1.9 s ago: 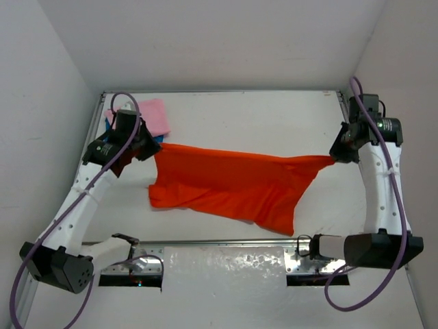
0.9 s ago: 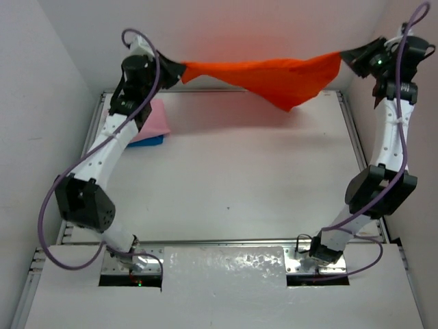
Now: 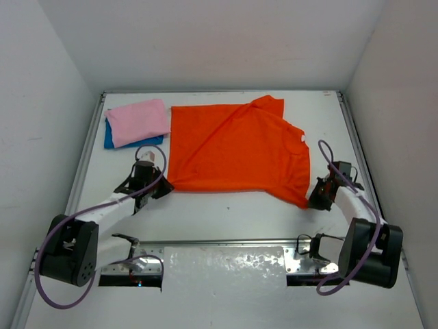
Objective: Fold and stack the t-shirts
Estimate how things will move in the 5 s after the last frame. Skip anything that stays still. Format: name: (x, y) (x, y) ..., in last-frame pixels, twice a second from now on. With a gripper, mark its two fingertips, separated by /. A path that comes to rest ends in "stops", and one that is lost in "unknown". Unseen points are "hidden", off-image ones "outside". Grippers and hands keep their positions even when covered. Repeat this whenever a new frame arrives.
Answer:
orange t-shirt: (240, 149) (242, 160) (242, 160) (241, 161) (238, 167) (238, 167) (239, 165) (243, 161) stops
left gripper: (172, 190)/(174, 187) (166, 195)/(175, 186) (168, 172)/(187, 162) (170, 180)/(196, 172) (164, 182)/(192, 173) (185, 166)/(214, 159) (186, 173)/(218, 169) (187, 176)/(218, 173) (186, 174)/(217, 172) (167, 154)/(197, 148) (153, 176)/(184, 172)
right gripper: (308, 202)/(309, 206) (305, 206)/(321, 215) (303, 164)/(319, 175) (289, 162)/(304, 170) (289, 166)/(305, 173) (291, 130)/(299, 135) (291, 115)/(294, 119) (291, 104)/(293, 108) (293, 94)/(304, 108) (302, 112)/(317, 123) (304, 184)/(317, 190)

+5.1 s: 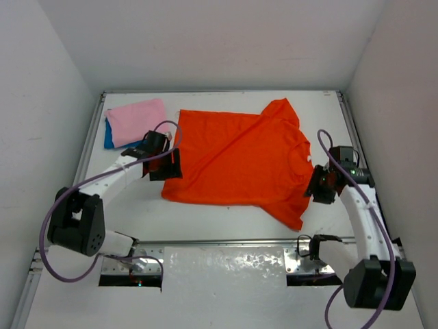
orange t-shirt: (243, 160) (243, 160) (243, 160) (243, 160) (243, 160) (243, 160) (243, 160) (242, 158) (242, 154) (243, 151) (245, 147)
left gripper: (151, 180)/(182, 178) (147, 193)/(174, 187) (147, 196)/(172, 190) (148, 197)/(172, 190) (148, 196)/(172, 190) (149, 196)/(172, 191) (151, 195)/(171, 190) (162, 192)/(167, 185) (162, 187)/(166, 181) (168, 171)/(172, 165) (176, 153)/(180, 147)
right gripper: (304, 196)/(316, 202) (300, 225)/(314, 232) (292, 233)/(305, 242) (297, 222)/(309, 231) (300, 220)/(313, 229) (298, 221)/(309, 229) (297, 219)/(306, 227) (306, 208)/(309, 212) (312, 193)/(314, 197) (311, 173)/(314, 177) (308, 151)/(312, 156)

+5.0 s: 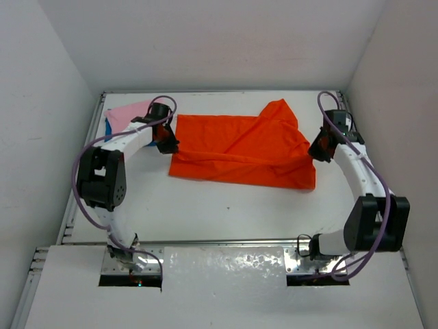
left gripper: (176, 153)/(179, 147) (168, 147)/(187, 139) (156, 169)/(177, 164) (161, 172)/(178, 167) (171, 169)/(177, 167) (172, 168)/(177, 165) (167, 174)/(176, 170) (159, 181)/(175, 175) (162, 167)/(179, 162) (164, 159)/(180, 155) (161, 144)/(180, 139)
right gripper: (308, 151)/(311, 156) (299, 141)/(315, 150) (300, 172)/(315, 179) (300, 174)/(314, 179) (301, 174)/(314, 179) (304, 175)/(315, 179) (308, 176)/(313, 180) (310, 180)/(314, 183) (300, 162)/(308, 166) (288, 165)/(298, 169) (282, 172)/(292, 176)

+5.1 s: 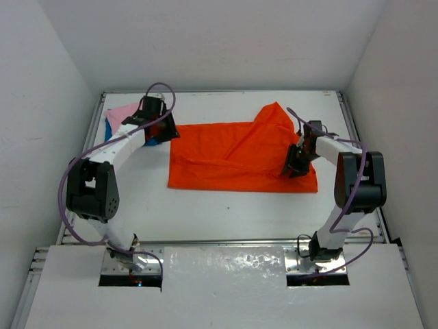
orange t-shirt: (244, 155) (244, 155) (244, 155) (244, 155) (244, 155) (248, 158) (251, 162) (251, 162) (251, 162) (254, 160) (256, 159)
left gripper: (161, 142)/(180, 136) (162, 149)/(181, 144) (165, 153)/(184, 148) (167, 161)/(186, 157) (167, 177)/(185, 174) (172, 182)/(192, 177) (175, 176)/(198, 170) (172, 151)/(192, 149) (169, 147)/(187, 144) (170, 144)/(188, 141) (172, 140)/(190, 137)
right gripper: (281, 173)/(291, 178) (273, 162)/(283, 165) (270, 153)/(281, 156) (268, 154)/(279, 157) (258, 157)/(268, 161) (268, 149)/(281, 153) (283, 140)/(300, 145) (288, 118)/(304, 123) (295, 132)/(309, 138) (296, 129)/(308, 135) (297, 126)/(308, 131)

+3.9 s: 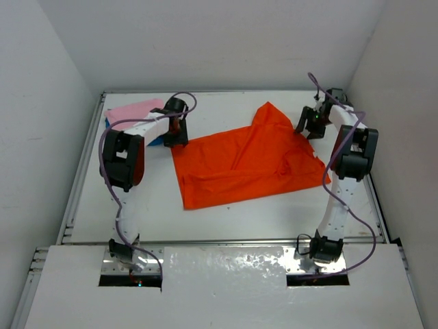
orange t-shirt: (251, 162) (253, 161) (256, 159) (258, 158) (260, 157) (262, 156) (265, 155) (267, 153) stops
left gripper: (168, 147)/(187, 145) (170, 144)/(188, 141) (171, 141)/(190, 138) (173, 138)/(191, 134) (174, 134)/(192, 131) (176, 131)/(194, 127) (177, 128)/(195, 124) (179, 125)/(197, 121) (186, 121)/(203, 115) (192, 120)/(208, 114) (195, 122)/(205, 117)
right gripper: (295, 132)/(309, 138) (296, 129)/(308, 135) (297, 127)/(308, 132) (298, 124)/(307, 128) (299, 121)/(307, 125) (300, 118)/(306, 122) (301, 115)/(306, 118) (301, 112)/(305, 115) stops

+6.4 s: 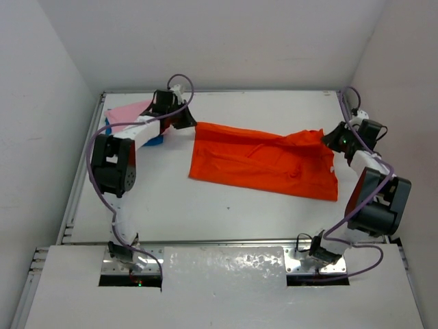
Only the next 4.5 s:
left gripper: (194, 126)/(197, 123) (183, 142)/(195, 138) (176, 137)/(194, 133) (185, 136)/(206, 134) (188, 137)/(209, 136) (186, 139)/(208, 137) (185, 141)/(207, 139) (185, 147)/(205, 146) (187, 158)/(202, 158) (187, 167)/(199, 167)
right gripper: (321, 139)/(324, 143) (319, 152)/(327, 160) (318, 146)/(330, 157) (311, 141)/(325, 152) (304, 147)/(319, 158) (301, 157)/(317, 167) (296, 169)/(312, 179) (291, 170)/(307, 180) (284, 167)/(298, 177) (279, 159)/(292, 169)

